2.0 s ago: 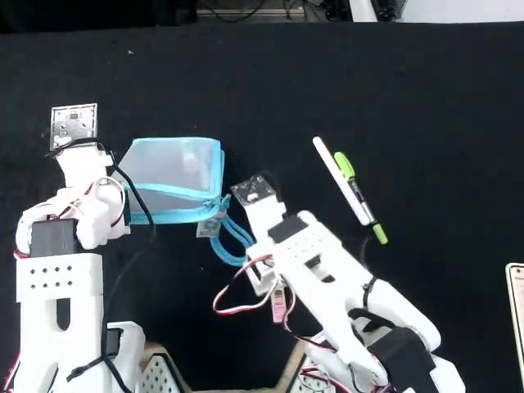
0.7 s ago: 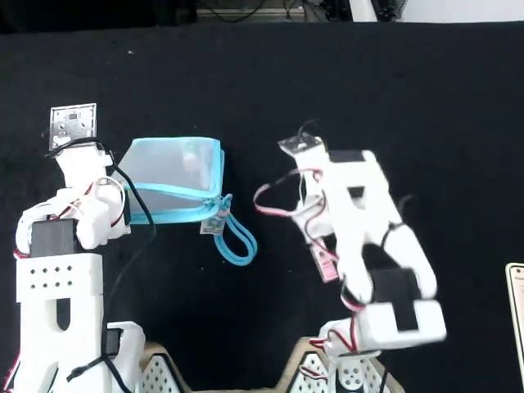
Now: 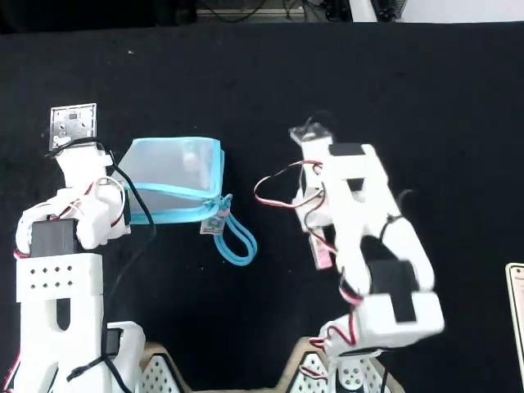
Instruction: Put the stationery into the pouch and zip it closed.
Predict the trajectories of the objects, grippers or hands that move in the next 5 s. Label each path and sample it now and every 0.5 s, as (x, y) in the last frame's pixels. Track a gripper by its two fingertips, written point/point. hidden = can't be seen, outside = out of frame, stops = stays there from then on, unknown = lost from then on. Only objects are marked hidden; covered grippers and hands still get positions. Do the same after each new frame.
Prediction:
translucent pouch with blue trim: (172, 181) (174, 182) (185, 179) (185, 179) (185, 179) (185, 179) (185, 179) (185, 180) (185, 182) (185, 186) (185, 187)
pink eraser: (319, 247) (318, 213) (284, 195) (247, 194) (210, 193) (199, 192) (195, 191) (195, 195) (195, 198) (199, 206) (203, 214)
left gripper: (117, 197)/(124, 197) (121, 198)/(129, 198) (137, 202)/(144, 202) (137, 202)/(144, 202) (137, 202)/(144, 202) (137, 202)/(144, 202) (137, 202)/(144, 202) (138, 203)/(145, 203) stops
right gripper: (309, 235)/(324, 232) (309, 202)/(326, 199) (269, 195)/(292, 184) (233, 194)/(252, 181) (196, 193)/(213, 178) (185, 193)/(202, 178) (180, 192)/(197, 178) (181, 196)/(197, 182) (182, 200)/(198, 186) (186, 208)/(202, 194) (192, 217)/(210, 202)

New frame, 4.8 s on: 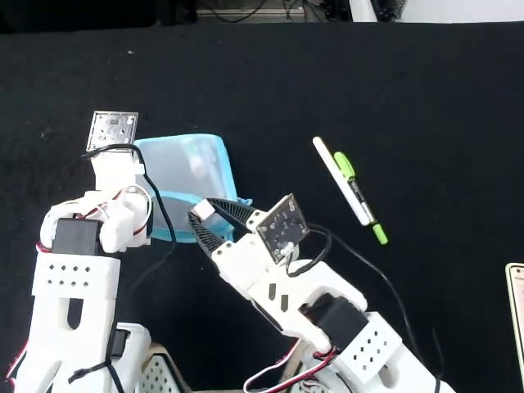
pink eraser: (202, 211) (204, 219) (200, 215) (193, 213) (177, 204) (176, 163) stops
right gripper: (189, 212)/(206, 198) (197, 223)/(215, 209) (197, 222)/(213, 207) (189, 220)/(205, 206) (174, 221)/(192, 204) (173, 219)/(197, 195) (249, 202)/(274, 181) (299, 147)/(331, 141) (316, 127)/(347, 127) (314, 120)/(344, 121) (315, 136)/(344, 133)

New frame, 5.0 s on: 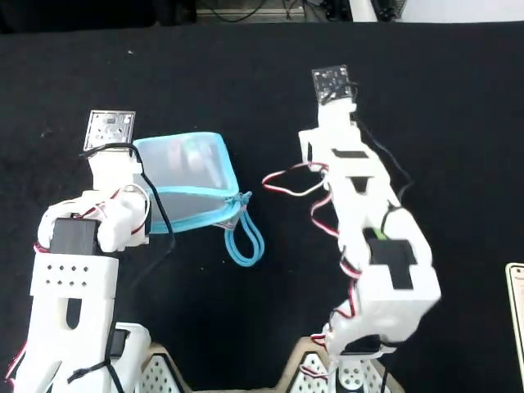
white pen: hidden (341, 181) (341, 181) (341, 181) (335, 179) (326, 197) (316, 227) (309, 251) (311, 253) (312, 256) (313, 258)
right gripper: (315, 136)/(344, 133) (314, 146)/(340, 142) (319, 151)/(338, 147) (320, 156)/(333, 152) (319, 158)/(329, 155) (314, 171)/(324, 168) (308, 192)/(318, 189) (303, 209)/(313, 207) (305, 211)/(314, 210) (306, 214)/(316, 212) (305, 217)/(315, 215)

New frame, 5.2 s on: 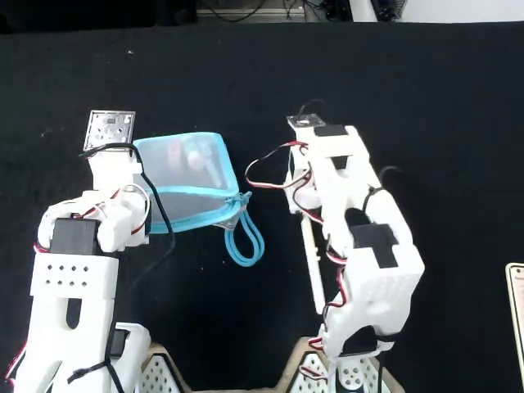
white pen: (312, 259) (314, 259) (314, 255) (315, 250) (316, 246) (320, 243) (327, 240) (330, 245) (329, 256) (329, 257) (327, 253)
right gripper: (300, 218)/(310, 215) (303, 218)/(313, 215) (301, 218)/(311, 215) (301, 214)/(311, 211) (301, 210)/(311, 207) (309, 206)/(319, 205) (322, 203)/(331, 203) (326, 206)/(335, 206) (320, 215)/(330, 214) (319, 215)/(329, 214) (318, 210)/(327, 209)

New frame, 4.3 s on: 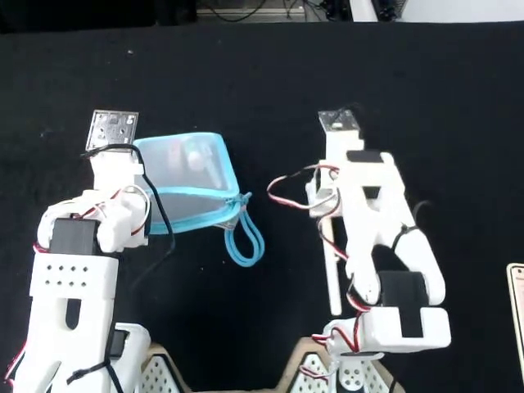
white pen: (330, 259) (328, 255) (326, 251) (326, 239) (328, 206) (322, 217) (315, 249) (315, 253) (315, 258) (323, 247) (330, 229)
right gripper: (320, 217)/(330, 216) (318, 212)/(328, 211) (317, 207)/(326, 206) (317, 196)/(327, 195) (325, 168)/(336, 168) (318, 178)/(329, 178) (303, 206)/(313, 204) (302, 212)/(312, 210) (301, 218)/(311, 215) (311, 205)/(321, 203) (321, 184)/(332, 183)

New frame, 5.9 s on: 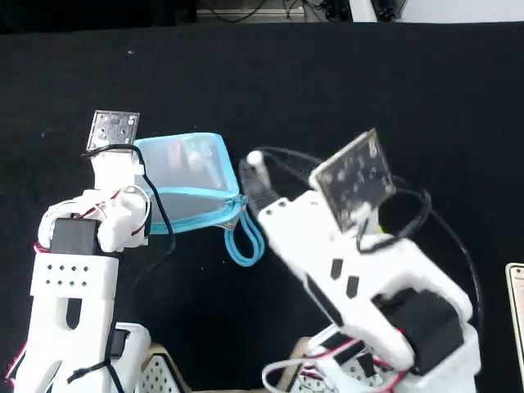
white pen: (263, 177) (214, 180) (197, 170) (201, 183) (200, 195) (182, 200) (164, 205) (162, 179) stops
right gripper: (243, 160)/(260, 148) (193, 171)/(207, 156) (176, 160)/(190, 146) (185, 177)/(198, 163) (190, 194)/(202, 180) (184, 209)/(195, 196) (178, 223)/(187, 212) (202, 203)/(223, 183) (287, 175)/(311, 164) (346, 169)/(375, 169) (341, 170)/(371, 171)

